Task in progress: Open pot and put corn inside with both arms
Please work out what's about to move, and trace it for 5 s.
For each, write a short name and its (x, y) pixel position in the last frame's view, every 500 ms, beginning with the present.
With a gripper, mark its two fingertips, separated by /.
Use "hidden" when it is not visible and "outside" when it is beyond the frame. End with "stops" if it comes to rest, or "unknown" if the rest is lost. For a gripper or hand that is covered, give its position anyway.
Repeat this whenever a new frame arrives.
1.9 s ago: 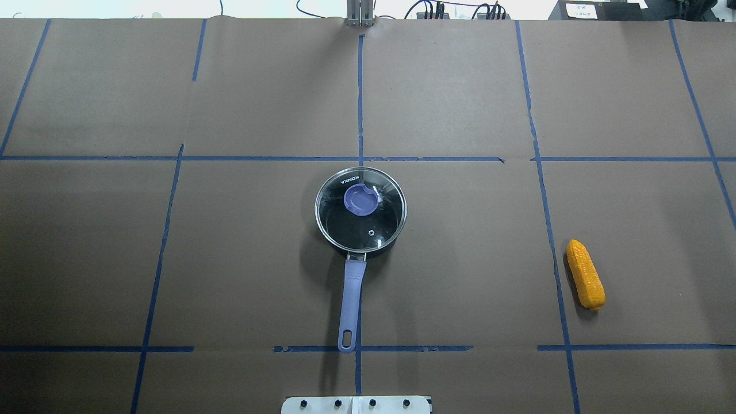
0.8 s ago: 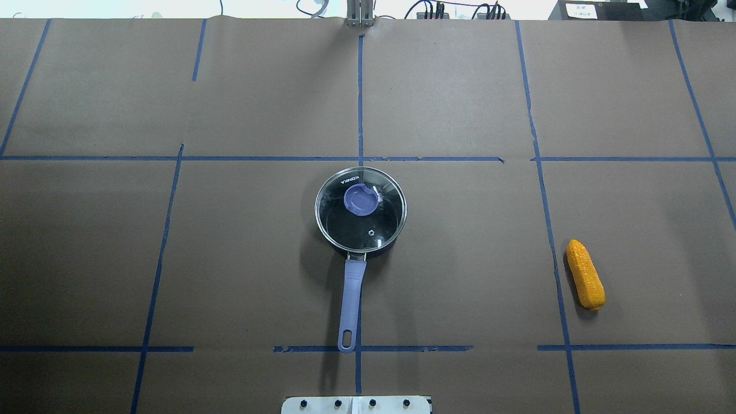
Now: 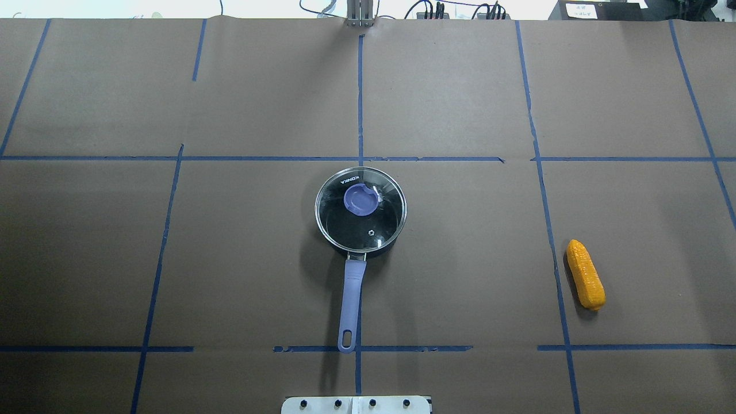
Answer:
glass lid with blue knob: (361, 209) (361, 209) (361, 209) (361, 209) (361, 209) (361, 209) (361, 209) (362, 209) (363, 210) (310, 210) (233, 219)
robot's left gripper: outside outside outside outside (139, 206)/(189, 207) (290, 181)/(338, 192) (328, 182)/(373, 197) (337, 190)/(381, 206) (346, 201)/(377, 211) (325, 186)/(359, 196) (209, 212)/(243, 221)

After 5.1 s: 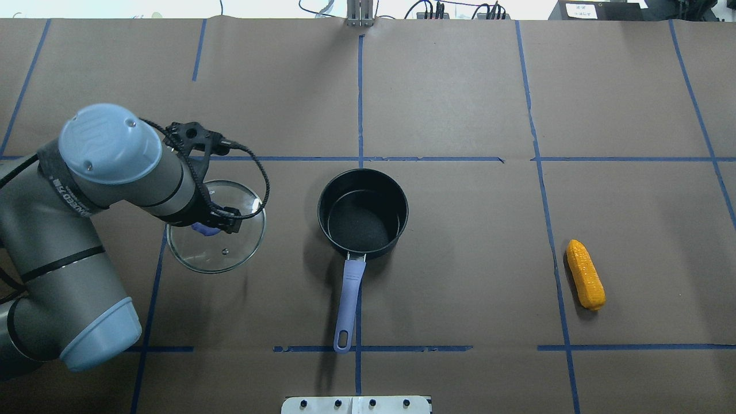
glass lid with blue knob: (216, 225) (214, 234) (214, 241) stops
yellow corn cob: (585, 275) (585, 275) (585, 275) (585, 275) (585, 275) (585, 275) (585, 274) (552, 266) (466, 244) (378, 224) (363, 221)
robot's left gripper: (198, 218)/(231, 226) (196, 227)/(225, 234) (193, 233)/(226, 239) (137, 224)/(182, 230) (50, 235)/(100, 240) (42, 235)/(92, 239) stops
robot's right gripper: outside outside outside outside (631, 220)/(671, 225) (573, 253)/(612, 254) (564, 271)/(600, 270) (561, 271)/(577, 271) (461, 244)/(478, 245) (361, 220)/(380, 225) (350, 212)/(368, 218)

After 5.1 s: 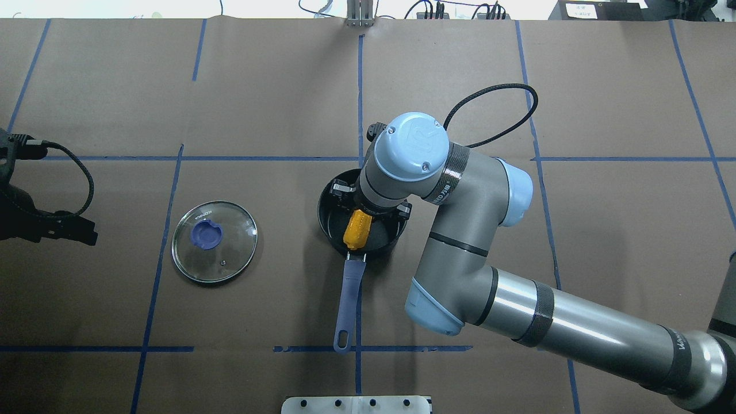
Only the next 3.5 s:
robot's left gripper: (41, 236)/(92, 239) (33, 238)/(85, 242) outside/(10, 230) outside outside outside stops
robot's right gripper: (348, 212)/(369, 218) (378, 199)/(421, 215) (566, 176)/(610, 184) outside outside stops

